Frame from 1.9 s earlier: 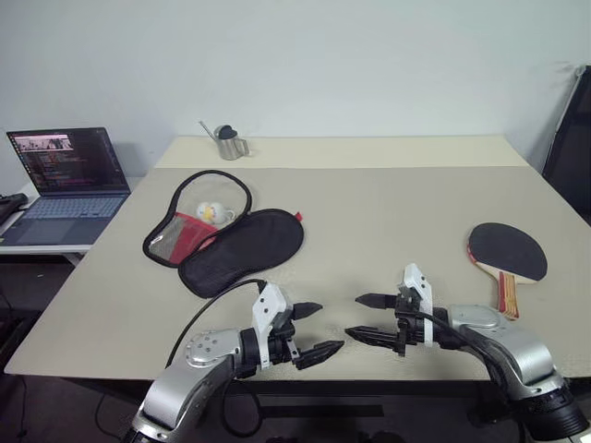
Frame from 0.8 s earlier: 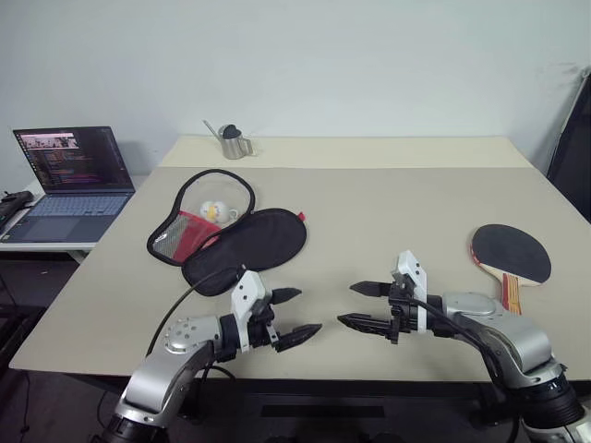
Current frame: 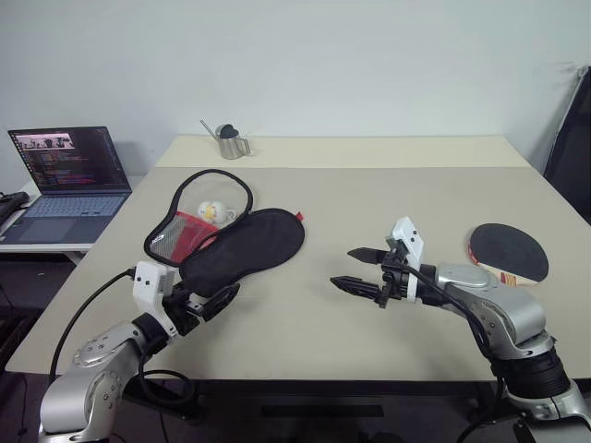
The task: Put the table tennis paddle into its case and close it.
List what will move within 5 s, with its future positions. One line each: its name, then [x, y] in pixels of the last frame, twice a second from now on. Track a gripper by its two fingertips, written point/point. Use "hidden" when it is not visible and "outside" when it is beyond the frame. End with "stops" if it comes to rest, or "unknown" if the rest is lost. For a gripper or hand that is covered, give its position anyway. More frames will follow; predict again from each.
black and red paddle case: [222, 235] [222, 235] [222, 235] [228, 233] [259, 229] [308, 226] [310, 224] [306, 224] [302, 224] [298, 223] [311, 234]
table tennis paddle: [507, 262] [507, 262] [507, 262] [512, 265] [520, 269] [525, 270] [510, 264] [507, 262] [503, 260] [497, 256] [496, 256]
white duck zipper charm: [211, 213] [211, 213] [209, 213] [215, 211] [236, 207] [274, 202] [273, 202] [270, 202] [266, 202] [261, 202] [267, 204]
left gripper: [205, 276]/[240, 284] [167, 274]/[197, 271] [187, 261]/[210, 261] [199, 263]/[208, 264] [236, 262]/[241, 264] [292, 260]/[296, 263] [279, 265]/[297, 267] [249, 226]/[269, 237] [247, 219]/[266, 233] [251, 222]/[269, 239] [268, 229]/[284, 249]
right gripper: [347, 253]/[330, 279] [347, 254]/[331, 281] [345, 255]/[330, 281] [348, 254]/[332, 280] [360, 250]/[344, 275] [371, 248]/[354, 272] [372, 245]/[352, 267] [361, 245]/[339, 259] [349, 249]/[333, 258] [337, 253]/[329, 258] [368, 257]/[364, 261]

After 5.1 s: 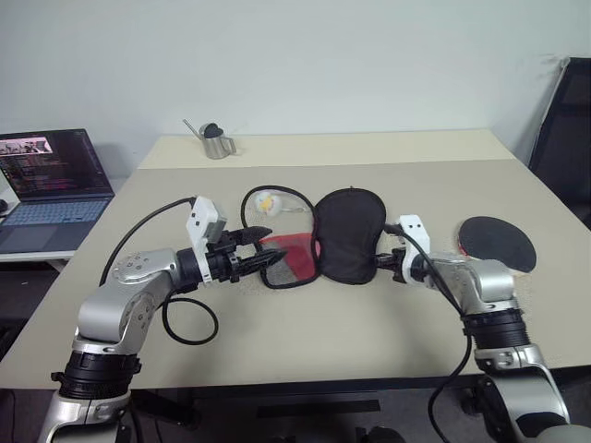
black and red paddle case: [315, 236] [331, 241] [351, 244] stops
table tennis paddle: [496, 256] [496, 256] [498, 256] [499, 257] [499, 257] [499, 257] [499, 257] [499, 257] [496, 254] [493, 253] [486, 248]
white duck zipper charm: [269, 204] [281, 207] [298, 209] stops
left gripper: [272, 231]/[288, 251] [268, 235]/[283, 256] [287, 229]/[300, 250] [297, 231]/[309, 253] [301, 232]/[312, 255] [312, 239]/[320, 266] [314, 237]/[323, 264] [314, 236]/[322, 264] [304, 236]/[313, 263] stops
right gripper: [376, 258]/[373, 261] [400, 257]/[398, 260] [421, 261]/[418, 265] [427, 255]/[424, 258] [454, 237]/[422, 241] [486, 249]/[462, 254] [500, 268]/[472, 272] [503, 270]/[478, 273] [498, 267]/[479, 269] [495, 267]/[479, 269] [490, 261]/[472, 264]

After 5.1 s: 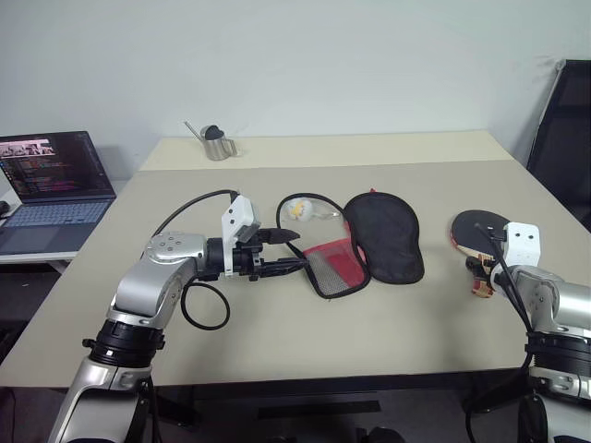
table tennis paddle: [484, 246] [488, 247] [494, 249] [500, 252] [489, 248] [478, 245] [466, 242] [449, 232] [441, 217] [409, 206] [375, 221]
left gripper: [301, 235]/[309, 263] [301, 235]/[309, 263] [302, 235]/[310, 263] [307, 232]/[316, 259] [314, 222]/[322, 249] [312, 224]/[321, 251] [310, 225]/[319, 252] [308, 226]/[317, 252] [302, 228]/[311, 255] [296, 231]/[304, 258] [293, 231]/[302, 258]
right gripper: [489, 259]/[470, 262] [493, 267]/[470, 270] [500, 272]/[479, 276] [511, 276]/[490, 279] [495, 264]/[472, 266] [488, 262]/[468, 264] [481, 260]/[464, 263] [471, 252]/[456, 255] [461, 237]/[446, 240] [430, 228]/[415, 231] [394, 241]/[380, 245]

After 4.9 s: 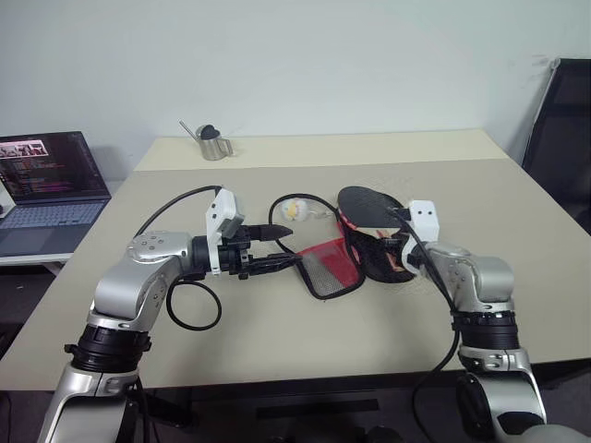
black and red paddle case: [344, 243] [343, 242] [343, 242] [337, 242] [334, 242] [334, 240] [331, 239] [329, 239] [330, 239] [333, 239] [336, 239]
table tennis paddle: [375, 221] [375, 224] [375, 224] [370, 224] [367, 224] [367, 224] [365, 224] [363, 224] [365, 224] [368, 224] [371, 224]
left gripper: [294, 231]/[302, 258] [293, 232]/[302, 258] [293, 232]/[302, 258] [293, 231]/[303, 257] [293, 230]/[303, 256] [292, 229]/[303, 255] [291, 229]/[303, 254] [289, 227]/[301, 252] [271, 226]/[285, 247] [244, 227]/[261, 243] [218, 228]/[237, 238]
right gripper: [394, 240]/[380, 244] [393, 245]/[380, 248] [392, 245]/[380, 248] [389, 245]/[375, 248] [387, 244]/[372, 248] [385, 244]/[368, 248] [384, 240]/[358, 245] [376, 229]/[350, 232] [378, 221]/[352, 226] [386, 223]/[363, 233] [394, 226]/[374, 240]

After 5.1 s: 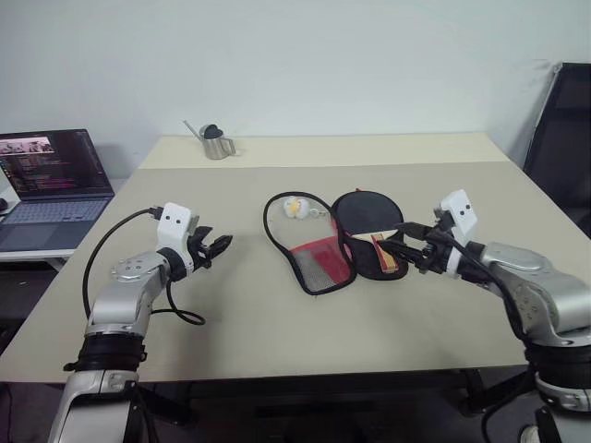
black and red paddle case: [336, 239] [336, 239] [349, 234] [369, 229] [369, 233] [369, 233] [368, 233] [359, 232] [350, 236] [329, 258] [309, 281]
table tennis paddle: [371, 224] [371, 224] [371, 224] [371, 224] [371, 224] [371, 224] [368, 224] [360, 224] [351, 227] [330, 248] [310, 269]
white duck zipper charm: [296, 208] [296, 208] [296, 208] [296, 207] [295, 207] [295, 207] [293, 207] [285, 208] [281, 210] [280, 215] [279, 220]
left gripper: [212, 228]/[233, 237] [250, 241]/[268, 245] [293, 221]/[312, 231] [342, 191]/[365, 210] [326, 202]/[346, 224] [283, 212]/[301, 237] [273, 210]/[293, 236] [274, 211]/[294, 237] [275, 219]/[294, 246] [272, 253]/[286, 287] [270, 287]/[278, 327]
right gripper: [395, 226]/[376, 242] [402, 222]/[380, 243] [414, 222]/[392, 244] [439, 216]/[412, 236] [441, 215]/[412, 230] [415, 222]/[391, 234] [399, 229]/[383, 239] [383, 235]/[371, 241] [368, 243]/[362, 245] [346, 265]/[341, 269] [324, 287]/[320, 292]

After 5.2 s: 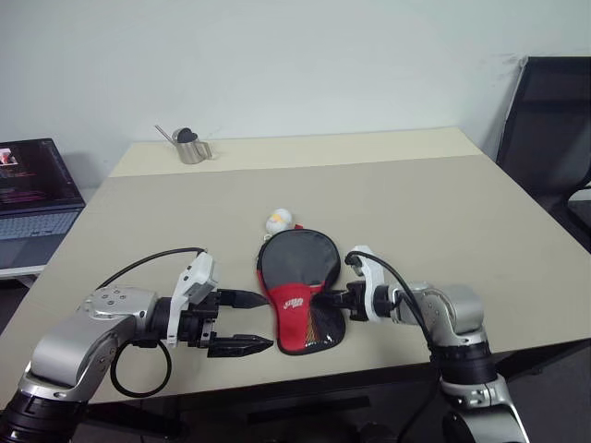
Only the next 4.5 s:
black and red paddle case: [301, 290] [308, 306] [315, 309] [313, 309] stops
table tennis paddle: [302, 277] [309, 293] stops
white duck zipper charm: [279, 221] [277, 233] [283, 234] [282, 234] [282, 234] [283, 234] [283, 234] [284, 232] [285, 234] [276, 232]
left gripper: [269, 301]/[274, 343] [271, 303]/[277, 347] [276, 301]/[282, 343] [271, 291]/[281, 331] [250, 264]/[269, 292] [243, 232]/[269, 248] [269, 220]/[293, 234] [278, 223]/[302, 237] [282, 227]/[297, 235] [276, 225]/[286, 231]
right gripper: [315, 296]/[311, 301] [324, 315]/[321, 319] [331, 318]/[327, 323] [364, 296]/[345, 308] [340, 274]/[317, 298] [310, 267]/[289, 294] [306, 266]/[284, 293] [306, 265]/[284, 293] [308, 266]/[291, 284] [303, 281]/[294, 289]

